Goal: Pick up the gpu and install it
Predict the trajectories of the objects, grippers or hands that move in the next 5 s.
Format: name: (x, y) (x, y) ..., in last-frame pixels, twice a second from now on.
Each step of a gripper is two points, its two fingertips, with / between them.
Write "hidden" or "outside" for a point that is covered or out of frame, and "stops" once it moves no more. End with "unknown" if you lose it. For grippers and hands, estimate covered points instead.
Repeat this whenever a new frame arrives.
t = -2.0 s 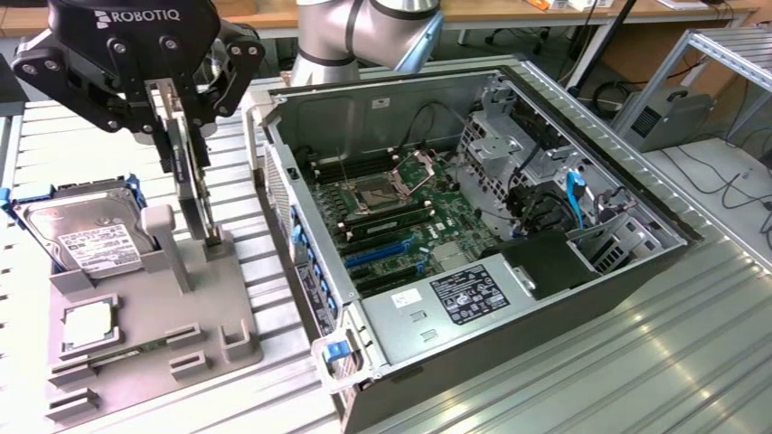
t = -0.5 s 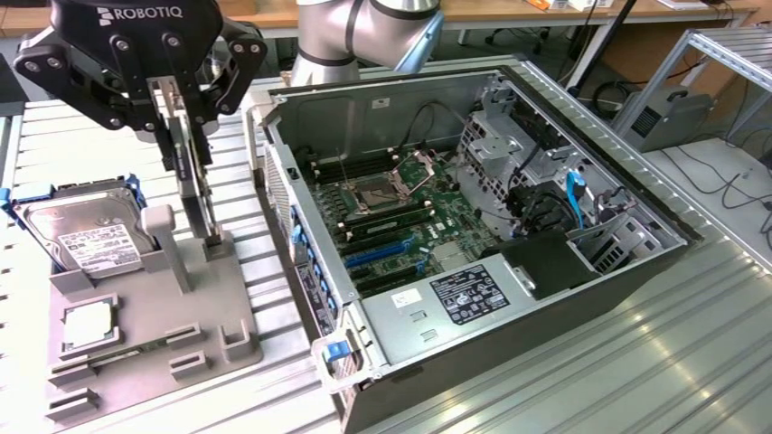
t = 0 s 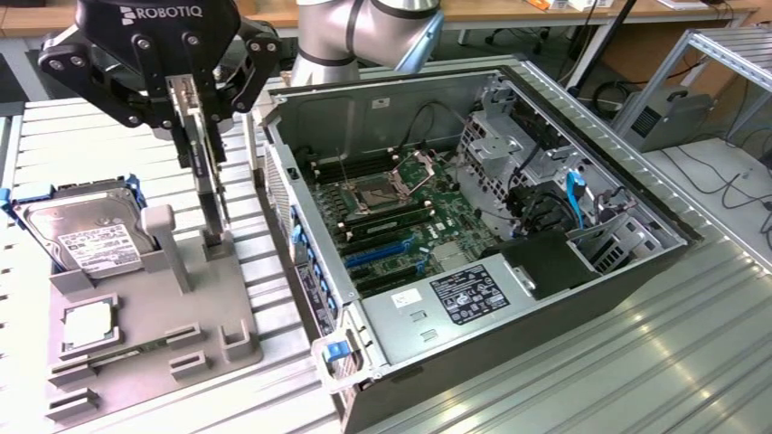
graphics card: (201, 160) (225, 155) (253, 149) (278, 145) (305, 141) (327, 138) (348, 135) (367, 132) (386, 129) (406, 124) (426, 119)
gripper: (217, 153)/(193, 158) (236, 150)/(213, 154) (268, 144)/(246, 148) (290, 141)/(269, 144) (312, 137)/(292, 141) (333, 134)/(313, 137) (351, 130)/(332, 134) (369, 127)/(351, 130) (389, 124)/(372, 127) (420, 118)/(403, 121) (438, 115)/(422, 118)

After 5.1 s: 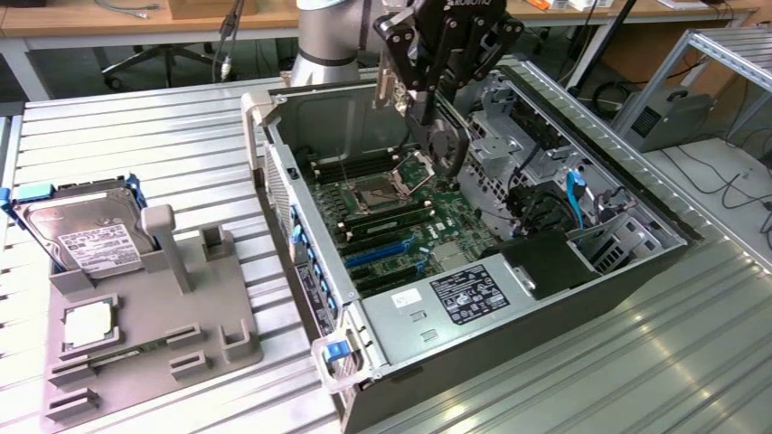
graphics card: (429, 118) (449, 114) (466, 110) (480, 106) (495, 103) (509, 100) (523, 96) (532, 94) stops
gripper: (441, 114)/(425, 117) (460, 111)/(445, 113) (477, 107)/(463, 110) (491, 104)/(477, 107) (511, 101)/(498, 103) (525, 98)/(512, 100) (539, 96)/(527, 98) (547, 94)/(535, 97) stops

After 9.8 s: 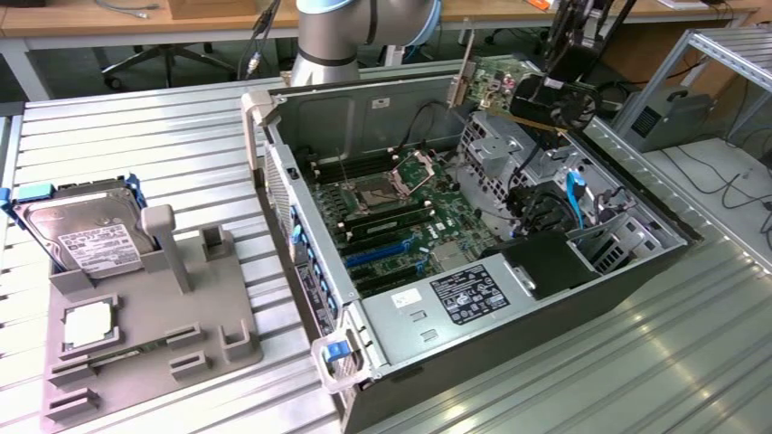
graphics card: (525, 92) (523, 93) (522, 94) (520, 95) (519, 95) (518, 95) (517, 95) (516, 95) (516, 95) (514, 96) (509, 97)
gripper: (543, 90)/(543, 99) (542, 90)/(543, 99) (540, 90)/(543, 99) (538, 90)/(543, 99) (537, 90)/(543, 100) (536, 90)/(543, 99) (534, 89)/(542, 99) (534, 89)/(542, 99) (534, 89)/(542, 99) (532, 90)/(541, 99) (527, 90)/(535, 100)

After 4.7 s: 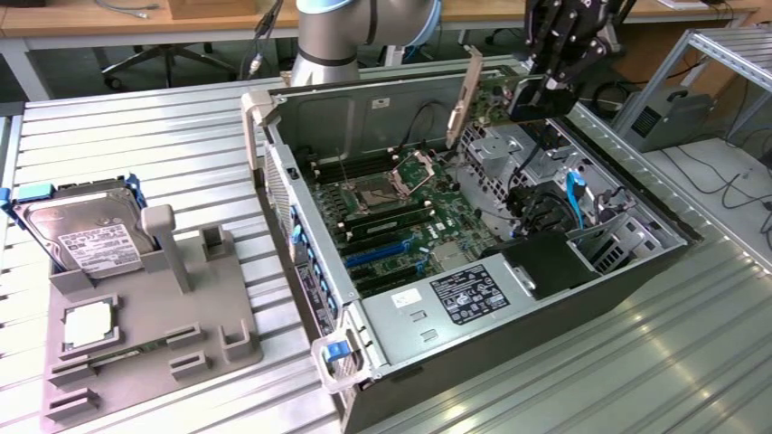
graphics card: (513, 96) (507, 98) (499, 99) (490, 101) (482, 103) (473, 104) (466, 106) (463, 107) (461, 107) (460, 108) (454, 109)
gripper: (530, 90)/(539, 99) (523, 91)/(531, 100) (515, 92)/(523, 102) (507, 94)/(515, 103) (501, 95)/(508, 105) (492, 96)/(499, 106) (484, 97)/(492, 107) (482, 98)/(490, 108) (482, 98)/(490, 108) (480, 98)/(488, 108) (474, 99)/(481, 109)

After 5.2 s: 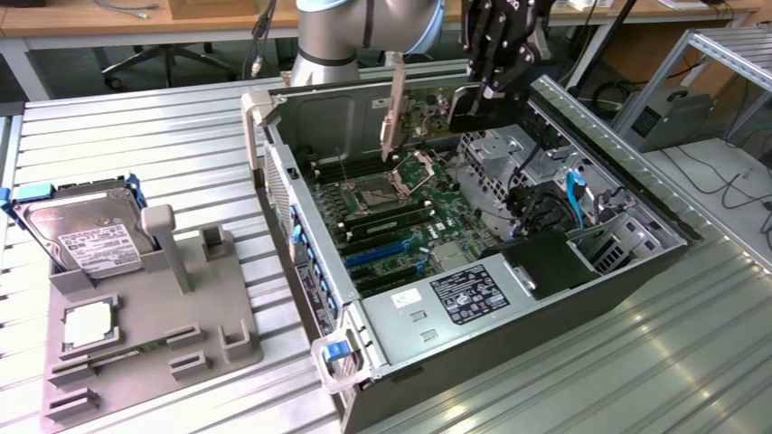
graphics card: (452, 110) (447, 110) (443, 112) (441, 114) (439, 116) (437, 118) (435, 120) (434, 123) (433, 125) (431, 128) (429, 133)
gripper: (471, 99)/(479, 109) (467, 100)/(474, 110) (462, 101)/(469, 111) (461, 101)/(468, 111) (460, 101)/(467, 112) (457, 104)/(465, 114) (454, 107)/(461, 118) (453, 110)/(460, 120) (451, 114)/(458, 124) (449, 118)/(456, 129) (446, 124)/(453, 134)

